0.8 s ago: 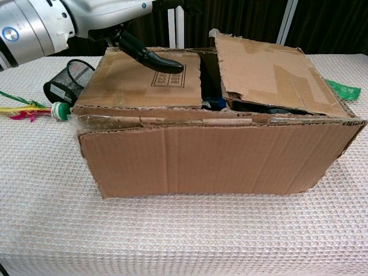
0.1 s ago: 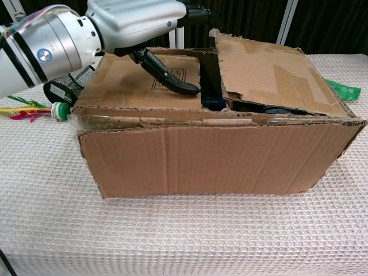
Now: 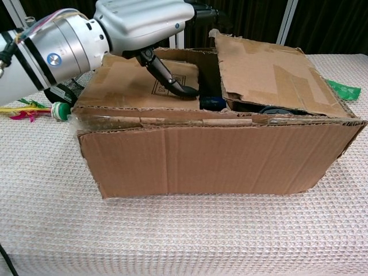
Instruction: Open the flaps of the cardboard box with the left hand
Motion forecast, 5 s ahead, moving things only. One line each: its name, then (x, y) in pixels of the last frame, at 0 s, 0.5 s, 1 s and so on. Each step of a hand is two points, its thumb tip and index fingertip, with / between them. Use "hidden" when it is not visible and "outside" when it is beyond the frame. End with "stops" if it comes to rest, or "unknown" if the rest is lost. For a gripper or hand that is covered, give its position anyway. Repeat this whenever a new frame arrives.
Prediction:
brown cardboard box: (215, 119) (215, 119) (220, 119) (228, 120) (231, 121) (231, 121) (231, 121) (231, 121) (231, 121) (227, 123) (223, 123)
left robot hand: (198, 94)/(231, 30) (212, 97)/(256, 20) (236, 84)/(279, 6) (299, 37)/(332, 0) outside outside outside (311, 20)/(319, 0) (277, 64)/(269, 50) (242, 99)/(224, 83) (253, 69)/(216, 65)

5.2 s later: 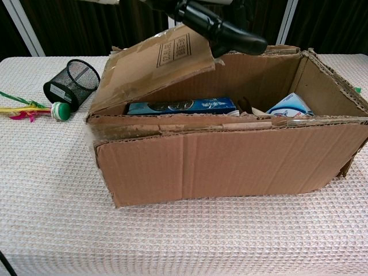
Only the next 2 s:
left robot hand: (266, 47)/(215, 53) (256, 0)/(197, 16) outside outside outside

